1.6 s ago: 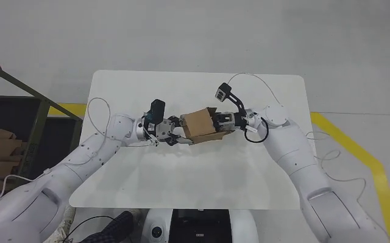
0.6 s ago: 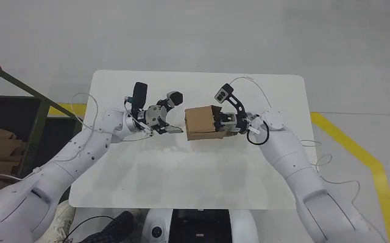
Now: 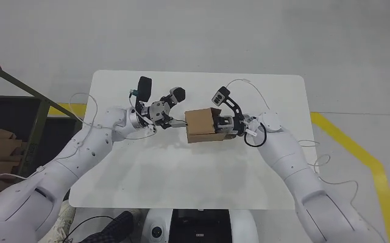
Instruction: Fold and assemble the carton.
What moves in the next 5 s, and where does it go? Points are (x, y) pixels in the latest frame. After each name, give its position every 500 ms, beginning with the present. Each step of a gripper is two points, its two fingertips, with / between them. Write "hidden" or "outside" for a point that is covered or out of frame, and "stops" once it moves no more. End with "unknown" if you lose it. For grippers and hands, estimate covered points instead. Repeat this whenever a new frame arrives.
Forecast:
brown cardboard carton: (205, 125) (204, 124) (203, 124) (202, 124) (199, 126) (197, 126) (196, 125) (196, 124) (195, 123) (200, 120) (207, 117)
robot's left gripper: (185, 91)/(187, 125) (184, 91)/(187, 125) (188, 90)/(190, 124) (179, 84)/(183, 117) (183, 85)/(187, 117) (185, 83)/(188, 115) (187, 84)/(190, 116) (187, 84)/(189, 117) (185, 83)/(188, 116) (174, 76)/(179, 107) (176, 95)/(179, 133)
robot's right gripper: (194, 125)/(194, 125) (193, 125)/(193, 125) (189, 127)/(189, 127) (193, 121)/(193, 122) (188, 124)/(188, 124) (183, 126)/(183, 126) (180, 126)/(180, 126) (179, 125)/(179, 125) (178, 126)/(178, 126) (189, 119)/(189, 119) (201, 111)/(201, 111)

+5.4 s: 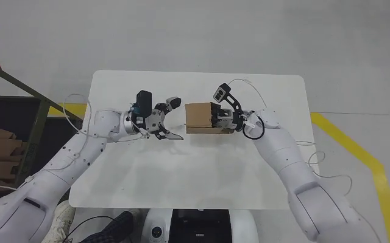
brown cardboard carton: (204, 118) (201, 118) (200, 118) (199, 118) (200, 117) (200, 116) (195, 114) (189, 106) (191, 118) (196, 119) (196, 119)
robot's left gripper: (181, 99)/(183, 140) (184, 100)/(189, 138) (187, 101)/(192, 138) (188, 103)/(192, 140) (190, 107)/(194, 135) (190, 107)/(193, 132) (185, 105)/(188, 130) (176, 100)/(181, 124) (178, 99)/(183, 124) (168, 90)/(176, 123) (167, 95)/(178, 122)
robot's right gripper: (195, 115)/(194, 115) (192, 114)/(192, 115) (190, 115)/(190, 115) (189, 116)/(189, 116) (189, 114)/(189, 114) (191, 113)/(191, 113) (197, 110)/(196, 110) (223, 103)/(223, 104) (202, 123)/(202, 123) (209, 118)/(209, 118) (219, 115)/(219, 115)

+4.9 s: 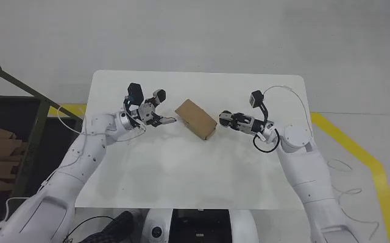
brown cardboard carton: (196, 119) (198, 120) (200, 121) (201, 121) (207, 124) (202, 116) (201, 113) (208, 120) (210, 123) (210, 123) (210, 120)
robot's left gripper: (165, 92)/(176, 121) (178, 104)/(185, 118) (177, 104)/(185, 109) (184, 108)/(191, 112) (194, 110)/(194, 110) (193, 103)/(193, 103) (177, 96)/(177, 96) (192, 109)/(193, 109) (193, 103)/(197, 114) (169, 89)/(169, 95) (163, 89)/(162, 95)
robot's right gripper: (219, 115)/(219, 115) (219, 115)/(219, 115) (218, 115)/(218, 115) (218, 115)/(218, 115) (220, 116)/(220, 116) (223, 115)/(223, 115) (223, 116)/(223, 116) (225, 117)/(225, 117) (228, 115)/(227, 118) (212, 135)/(213, 136) (206, 127)/(207, 128)

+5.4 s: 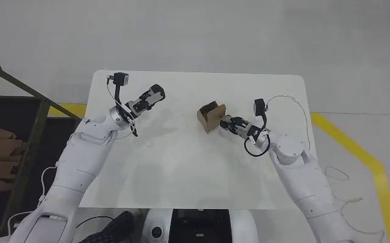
brown cardboard carton: (210, 117) (208, 108) (208, 109) (208, 109) (209, 107) (211, 105) (204, 100) (202, 109) (206, 114) (209, 111) (211, 108)
robot's left gripper: (163, 89)/(161, 95) (160, 88)/(158, 94) (159, 87)/(156, 91) (157, 86)/(153, 91) (155, 85)/(151, 88) (155, 85)/(150, 88) (155, 87)/(150, 90) (152, 88)/(145, 100) (179, 114)/(175, 131) (178, 98)/(177, 124) (178, 96)/(178, 123)
robot's right gripper: (221, 116)/(221, 118) (220, 102)/(220, 103) (215, 113)/(219, 116) (206, 116)/(214, 119) (215, 108)/(219, 109) (218, 102)/(225, 105) (218, 101)/(218, 102) (222, 114)/(222, 114) (227, 119)/(227, 119) (230, 116)/(230, 116) (232, 114)/(232, 114)

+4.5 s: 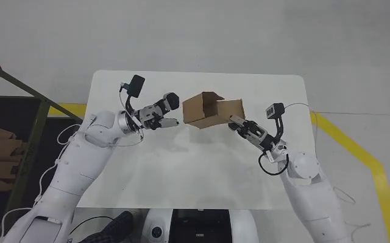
brown cardboard carton: (209, 111) (211, 108) (212, 106) (213, 104) (212, 104) (206, 106) (205, 106) (204, 105) (203, 104) (200, 104) (198, 111)
robot's left gripper: (178, 98)/(177, 124) (178, 96)/(178, 123) (178, 96)/(178, 123) (166, 82)/(177, 114) (176, 92)/(184, 130) (191, 97)/(195, 134) (192, 93)/(197, 127) (192, 92)/(199, 121) (195, 95)/(199, 116) (191, 98)/(195, 118) (185, 100)/(191, 123)
robot's right gripper: (230, 116)/(230, 116) (232, 114)/(232, 114) (233, 113)/(233, 113) (235, 112)/(234, 112) (232, 111)/(232, 111) (227, 113)/(227, 113) (224, 114)/(224, 115) (222, 115)/(222, 115) (221, 115)/(221, 115) (234, 108)/(225, 116) (224, 132)/(223, 132)

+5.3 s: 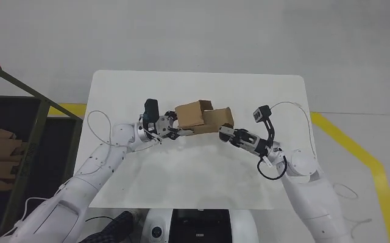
brown cardboard carton: (200, 118) (202, 122) (204, 125) (207, 128) (207, 128) (207, 126) (204, 123) (202, 125) (201, 127) stops
robot's left gripper: (188, 107)/(193, 133) (191, 111)/(195, 135) (193, 113)/(196, 136) (192, 114)/(195, 135) (193, 114)/(196, 135) (193, 113)/(196, 134) (190, 110)/(193, 131) (189, 111)/(193, 132) (190, 116)/(193, 136) stops
robot's right gripper: (219, 128)/(219, 128) (213, 124)/(213, 124) (207, 126)/(207, 126) (233, 106)/(233, 107) (219, 112)/(219, 112) (222, 113)/(222, 113) (238, 115)/(238, 115) (223, 123)/(223, 123) (218, 124)/(218, 124) (217, 123)/(216, 128) (213, 125)/(213, 128)

